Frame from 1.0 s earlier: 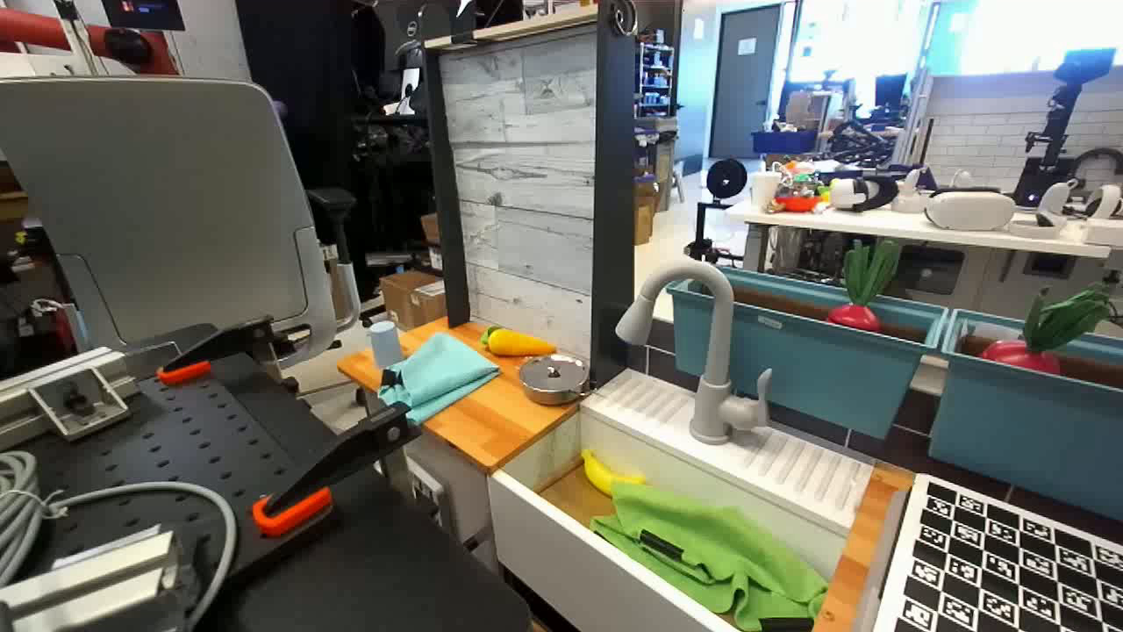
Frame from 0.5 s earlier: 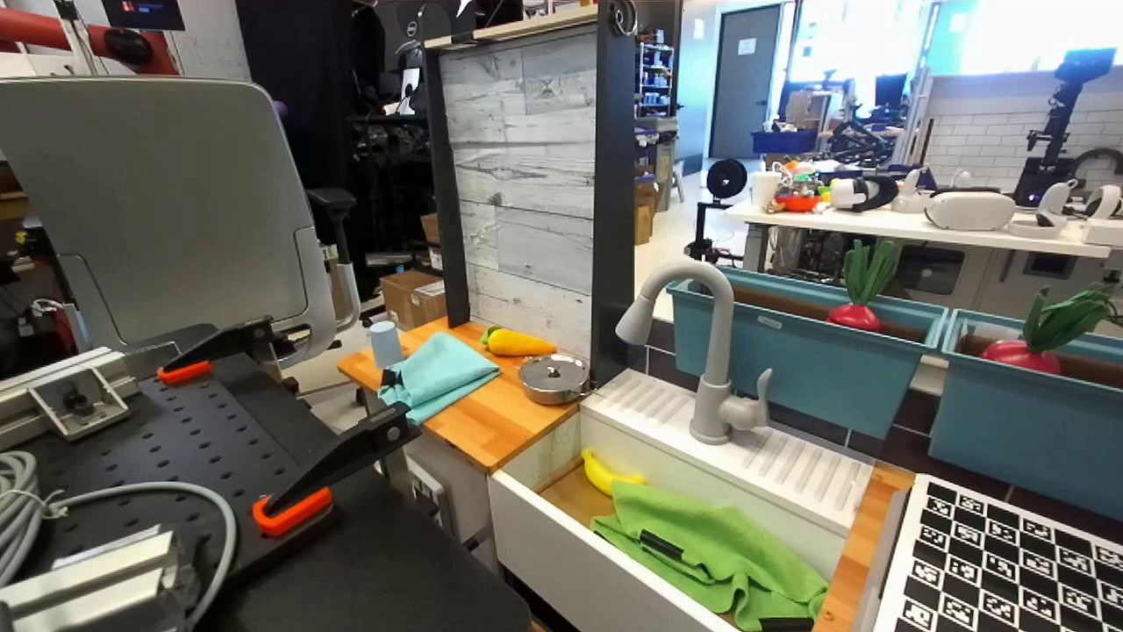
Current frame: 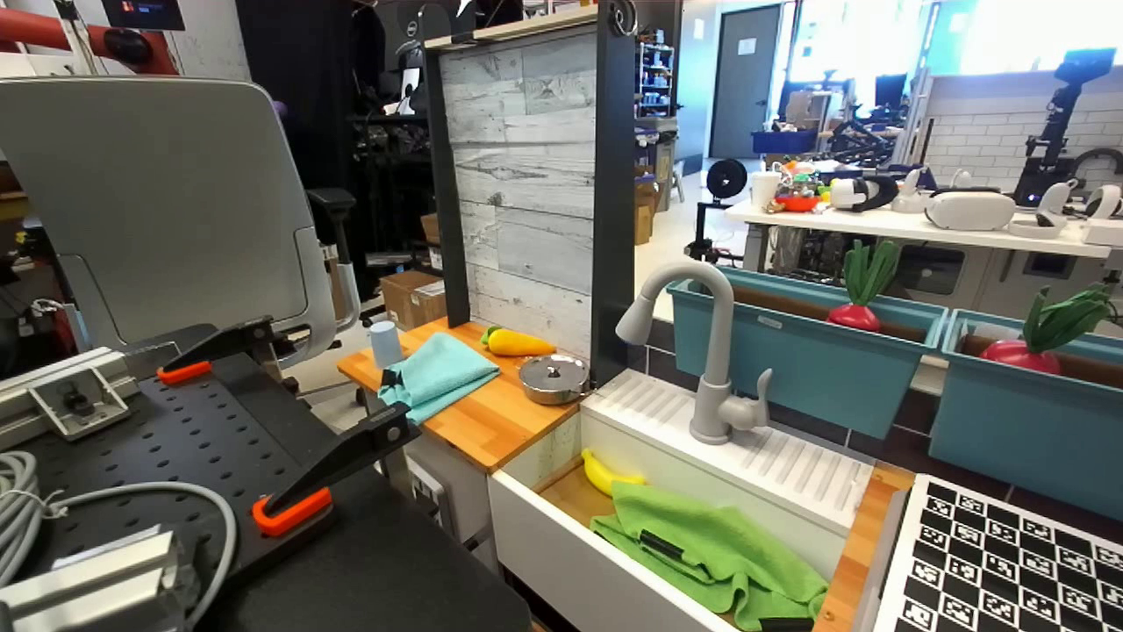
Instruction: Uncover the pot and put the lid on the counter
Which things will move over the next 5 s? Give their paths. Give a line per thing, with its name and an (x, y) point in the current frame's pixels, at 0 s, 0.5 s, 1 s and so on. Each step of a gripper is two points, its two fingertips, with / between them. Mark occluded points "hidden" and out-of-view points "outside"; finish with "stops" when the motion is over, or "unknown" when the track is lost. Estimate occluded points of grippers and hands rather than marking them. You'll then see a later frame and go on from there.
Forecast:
round metal pot lid: (553, 374) (553, 374) (553, 374) (553, 374) (553, 374) (553, 374) (553, 374) (554, 371) (556, 365) (554, 362) (536, 357)
gripper: outside (218, 32)/(228, 20) (338, 187)/(351, 159) (449, 275)/(465, 240) (521, 338)/(538, 302) (550, 373)/(570, 337) (555, 385)/(571, 355) (547, 381)/(564, 345) (549, 375)/(558, 355) (552, 367)/(556, 358) (533, 358)/(536, 349)

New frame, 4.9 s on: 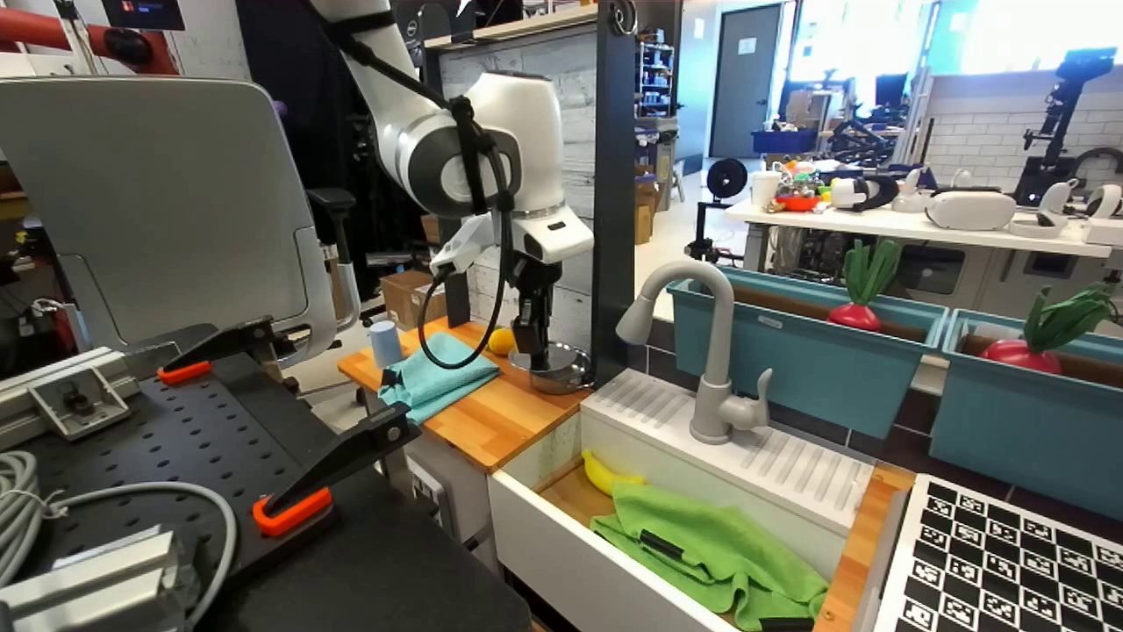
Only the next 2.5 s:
round metal pot lid: (542, 356) (504, 366) (486, 399) (501, 411) stops
gripper: (538, 360)/(541, 351) (496, 370)/(498, 361) (482, 402)/(484, 392) (495, 414)/(496, 404) (502, 419)/(505, 391) (493, 418)/(497, 378)

